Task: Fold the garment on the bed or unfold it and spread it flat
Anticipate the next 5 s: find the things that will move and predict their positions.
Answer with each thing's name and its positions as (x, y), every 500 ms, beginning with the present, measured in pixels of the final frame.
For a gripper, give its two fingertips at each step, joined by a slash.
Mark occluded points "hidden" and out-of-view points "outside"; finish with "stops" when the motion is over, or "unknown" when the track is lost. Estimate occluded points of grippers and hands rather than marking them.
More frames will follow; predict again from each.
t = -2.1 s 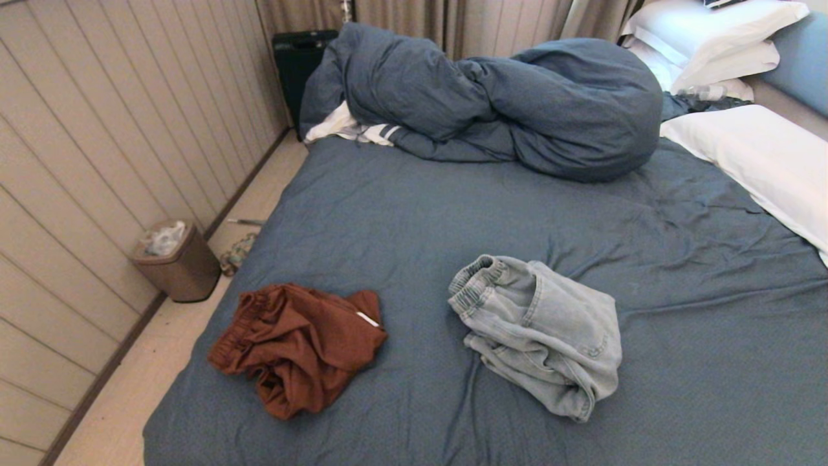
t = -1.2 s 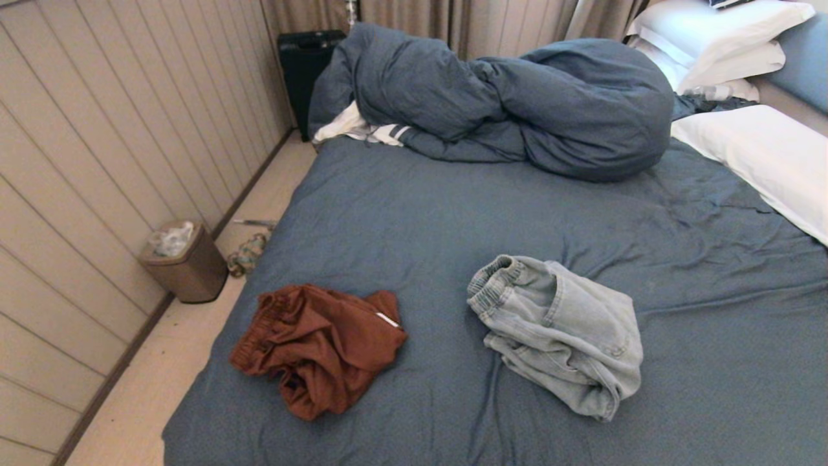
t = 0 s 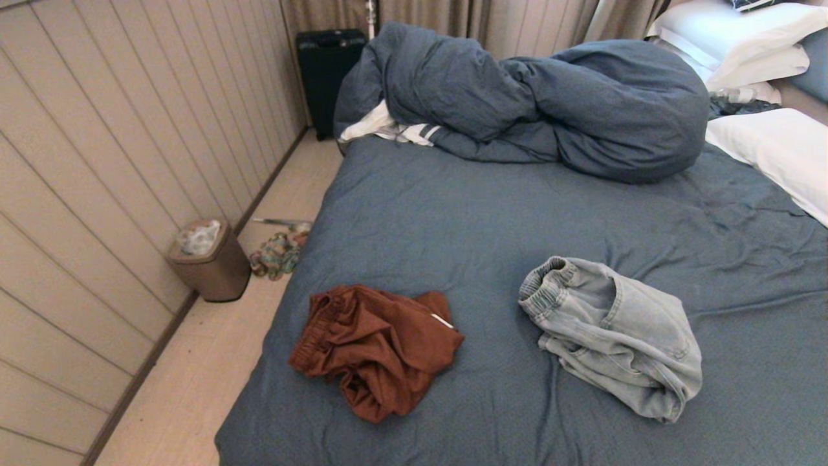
rust-brown shorts: (376, 348) (376, 348) (376, 348) (376, 348) (376, 348) (376, 348) (376, 348) (376, 347) (382, 336) (393, 327) (404, 322)
robot's left gripper: outside outside (147, 282)/(149, 282) (270, 283)/(271, 283) (258, 283)/(259, 283) (252, 290)/(253, 290) (255, 295)/(256, 295) (258, 299)/(259, 299) (262, 300)/(263, 299) (267, 305)/(268, 305) (300, 327)/(301, 327)
robot's right gripper: outside outside (685, 233)/(687, 234) (464, 290)/(466, 290) (383, 334)/(388, 333) (337, 348)/(373, 333) (332, 345)/(374, 325) (358, 329)/(361, 328) (384, 286)/(385, 286) (451, 256)/(452, 256) (482, 282)/(483, 282)

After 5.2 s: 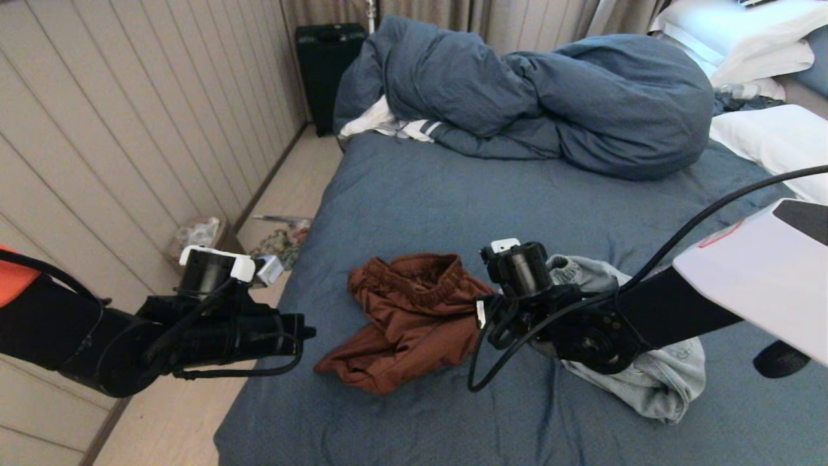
robot's left gripper: (312, 331)/(312, 331) (317, 337)/(318, 337) (317, 306)/(318, 306) (335, 258)/(336, 258) (360, 238)/(361, 238) (358, 251)/(371, 251) (347, 249)/(378, 249) (347, 256)/(385, 256) (352, 258)/(393, 258) (355, 258)/(398, 258) (358, 268)/(400, 269)
robot's right gripper: (493, 298)/(494, 298) (481, 299)/(513, 295) (469, 271)/(517, 268) (473, 256)/(490, 255) (483, 251)/(485, 251) (489, 247)/(491, 247) stops

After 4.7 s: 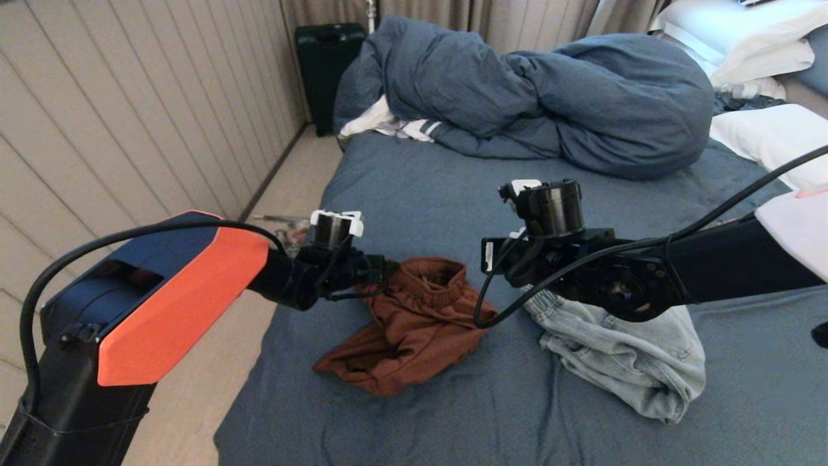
rust-brown shorts: (411, 322) (411, 322) (409, 318) (399, 305) (382, 286) (376, 283) (373, 289) stops
robot's left gripper: (356, 262)/(398, 263) (367, 272)/(395, 273) (378, 256)/(381, 256) (348, 202)/(351, 201) (320, 185)/(323, 185) (311, 196)/(314, 196) (299, 203)/(320, 198) (290, 207)/(326, 199) (302, 276)/(311, 274) (310, 308)/(311, 308) (316, 318)/(317, 317)
robot's right gripper: (492, 245)/(493, 245) (491, 244)/(493, 244) (491, 244)/(493, 244) (492, 242)/(494, 242) (495, 240)/(497, 240) (495, 240)/(497, 240) (495, 240)/(497, 240) (498, 235)/(500, 235) (498, 278)/(500, 277) (487, 312)/(495, 310) (425, 323)/(457, 312)

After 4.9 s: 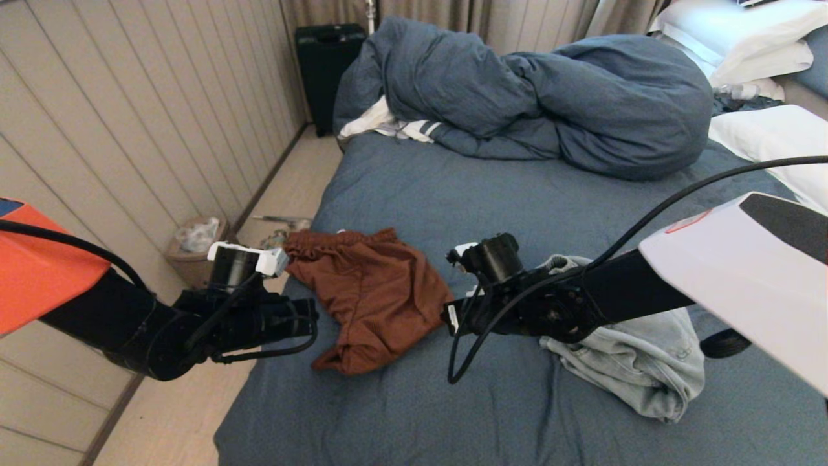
rust-brown shorts: (371, 294) (371, 294) (371, 294) (374, 296) (400, 305) (425, 315) (466, 337) (464, 331) (465, 323) (472, 318) (474, 316)
robot's right gripper: (440, 317)/(469, 308) (408, 329)/(448, 314) (413, 308)/(456, 293) (441, 294)/(460, 289) (458, 281)/(460, 281) (487, 284)/(489, 284) (535, 310)/(537, 309) (515, 270)/(517, 270) (508, 246)/(510, 247) (541, 237)/(542, 238) (546, 245)/(558, 246)

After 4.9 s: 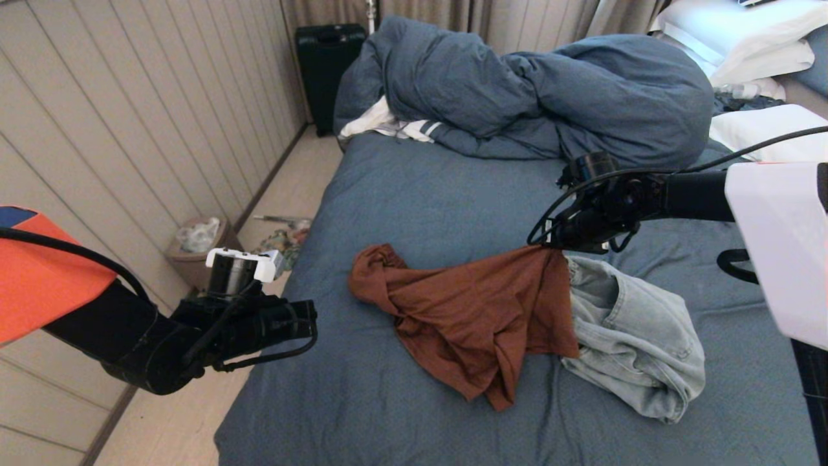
rust-brown shorts: (475, 316) (474, 316) (474, 316) (474, 316) (474, 316) (474, 316) (474, 316) (474, 316) (474, 316) (466, 319) (451, 333)
robot's left gripper: (313, 314)/(314, 314) (313, 314)/(313, 314) (331, 331)/(332, 331) (382, 355)/(383, 355) (404, 363)/(432, 370) (415, 348)/(459, 358) (406, 352)/(453, 370) (418, 355)/(461, 373) (434, 365)/(439, 367) (401, 377)/(402, 377) (344, 428)/(345, 429)
robot's right gripper: (551, 244)/(554, 245) (537, 246)/(569, 249) (572, 237)/(596, 239) (591, 204)/(593, 204) (589, 200)/(591, 200) (585, 206)/(587, 207) (577, 215)/(579, 215) (576, 216)/(577, 216) (577, 212)/(579, 213) (580, 206)/(582, 206) (583, 201)/(585, 201)

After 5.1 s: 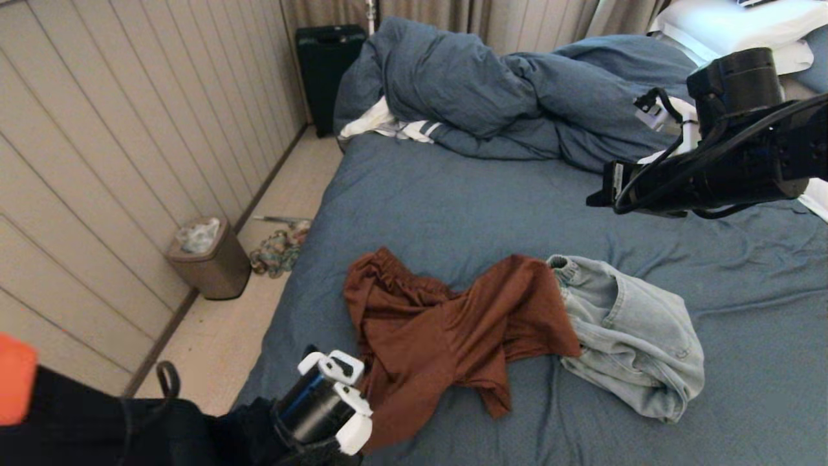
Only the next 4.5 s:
rust-brown shorts: (449, 335) (414, 358) (407, 371) stops
robot's left gripper: (336, 436)/(337, 436) outside outside outside (253, 380)/(301, 403) (363, 279)/(365, 280) (348, 250)/(373, 252) (343, 247)/(380, 256) (342, 261)/(379, 270) (356, 260)/(358, 260)
robot's right gripper: (584, 200)/(586, 200) (585, 200)/(587, 200) (583, 202)/(585, 202) (582, 204)/(584, 204) (582, 212)/(584, 212) (581, 216)/(583, 216) (579, 222)/(581, 222) (570, 233)/(572, 233) (562, 240)/(564, 240) (558, 241)/(560, 241)

